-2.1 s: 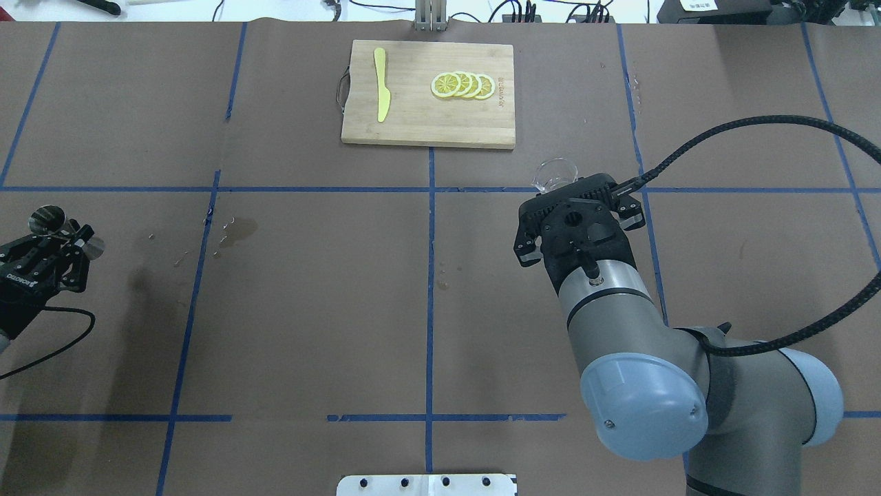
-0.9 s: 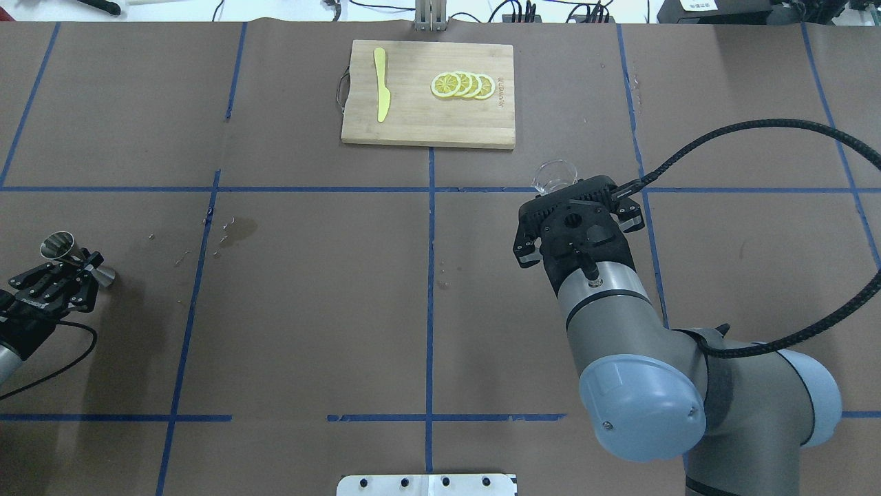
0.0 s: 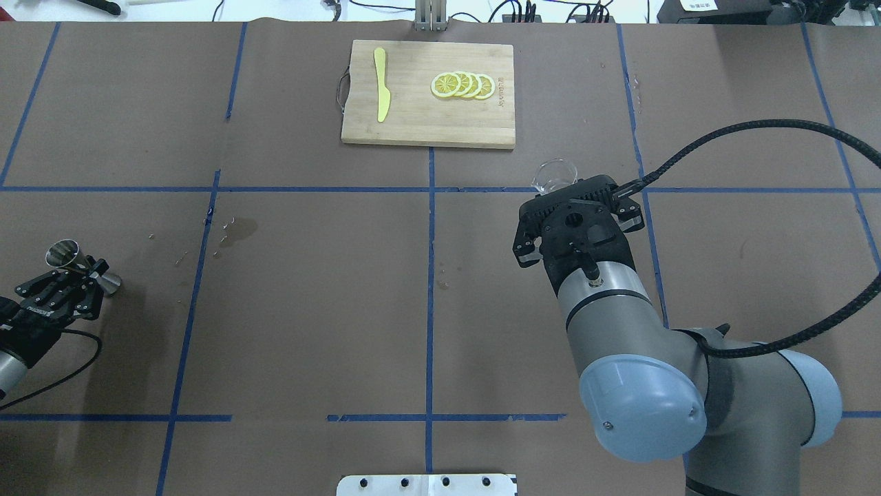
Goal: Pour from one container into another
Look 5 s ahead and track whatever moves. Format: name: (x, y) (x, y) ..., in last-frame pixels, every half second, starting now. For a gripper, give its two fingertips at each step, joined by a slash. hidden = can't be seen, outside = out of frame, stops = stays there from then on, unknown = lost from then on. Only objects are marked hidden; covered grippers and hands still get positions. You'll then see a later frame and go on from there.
small clear glass cup: (556, 180) (555, 179) (555, 179) (555, 179) (555, 182) (562, 194) (578, 214) (596, 229) (613, 238) (647, 259) (654, 274)
robot's left gripper: (94, 260)/(104, 263) (75, 259)/(111, 267) (60, 265)/(107, 278) (36, 278)/(81, 294) (20, 305)/(61, 328) outside/(20, 366) outside outside outside outside outside
robot's right gripper: (541, 197)/(578, 183) (541, 196)/(577, 183) (541, 196)/(577, 183) (541, 196)/(577, 183) (540, 198)/(577, 185) (547, 207)/(584, 197) (557, 225)/(593, 219) (576, 238)/(610, 234) (599, 245)/(630, 243) (628, 260)/(657, 258) (632, 271)/(660, 269)

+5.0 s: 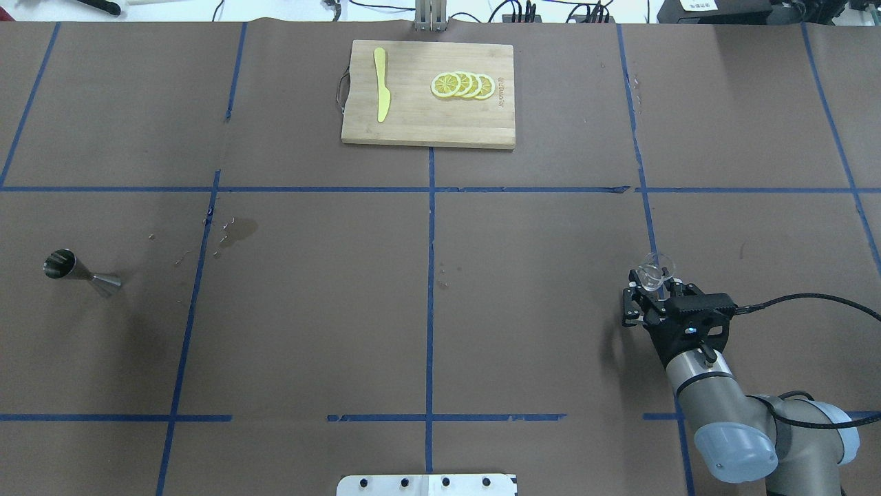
small clear glass cup: (654, 274) (658, 279) (669, 281) (681, 283) stops
robot's right gripper: (632, 271)/(660, 269) (632, 277)/(660, 275) (645, 279)/(673, 277) (661, 282)/(688, 280) (661, 283)/(691, 281) (652, 288)/(702, 285) (656, 306)/(706, 301) (689, 336)/(739, 327) (726, 342)/(777, 332) (756, 324)/(806, 312) (812, 286)/(858, 274)

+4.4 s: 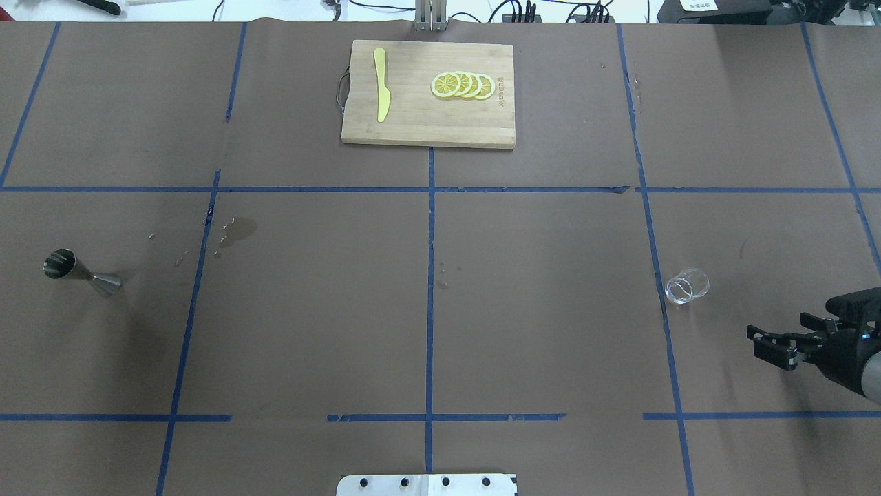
robot's right gripper: (749, 329)/(799, 318) (799, 296)/(846, 283) (878, 238)/outside outside outside outside outside outside outside stops

